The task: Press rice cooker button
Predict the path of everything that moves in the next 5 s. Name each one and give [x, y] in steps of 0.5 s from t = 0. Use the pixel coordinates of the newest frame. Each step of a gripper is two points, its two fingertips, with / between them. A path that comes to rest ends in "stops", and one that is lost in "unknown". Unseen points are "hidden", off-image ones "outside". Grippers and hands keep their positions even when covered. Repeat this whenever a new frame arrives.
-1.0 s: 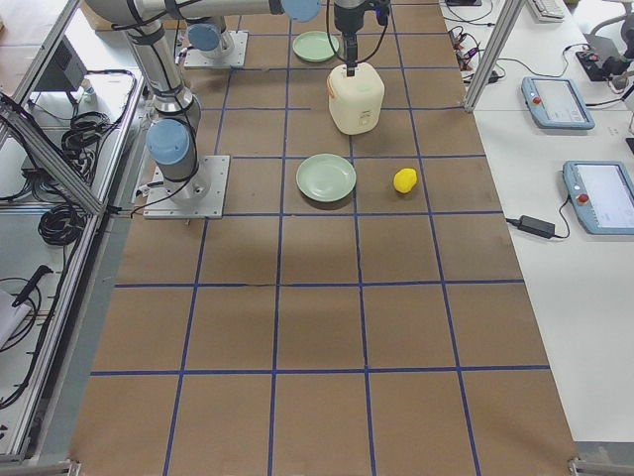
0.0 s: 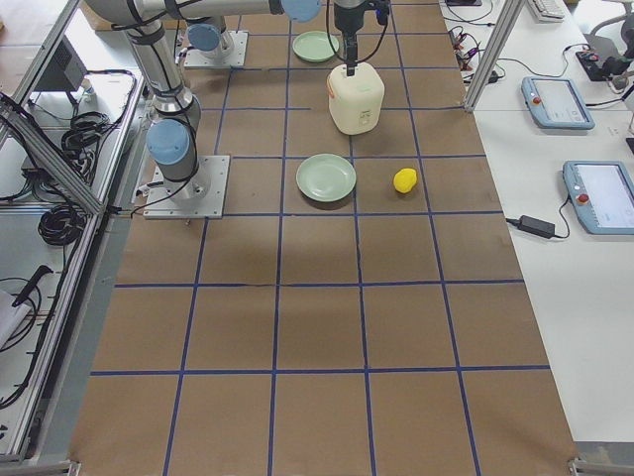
black robot gripper: [351, 75]/[351, 73] [349, 72]/[351, 70] [351, 71]/[353, 69] [357, 71]/[360, 70] [363, 75]/[367, 74] [369, 80]/[372, 80] [373, 85]/[377, 85] [371, 87]/[374, 87] [368, 89]/[372, 89] stops

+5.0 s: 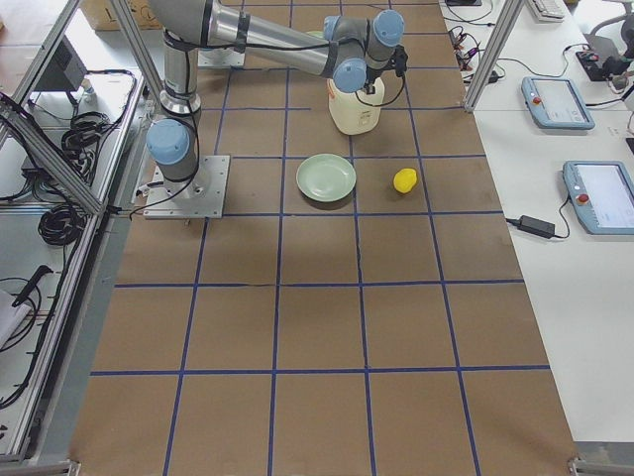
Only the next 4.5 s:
cream rice cooker lid: [356, 78] [356, 75] [356, 71] [353, 55] [352, 46] stops
black robot gripper: [368, 93]/[371, 93] [363, 84]/[367, 84] [358, 75]/[363, 75] [354, 73]/[357, 72] [351, 73]/[352, 70] [348, 76]/[349, 73] [345, 78]/[346, 75] [343, 80]/[343, 77] [340, 83]/[341, 80] [339, 84]/[340, 81]

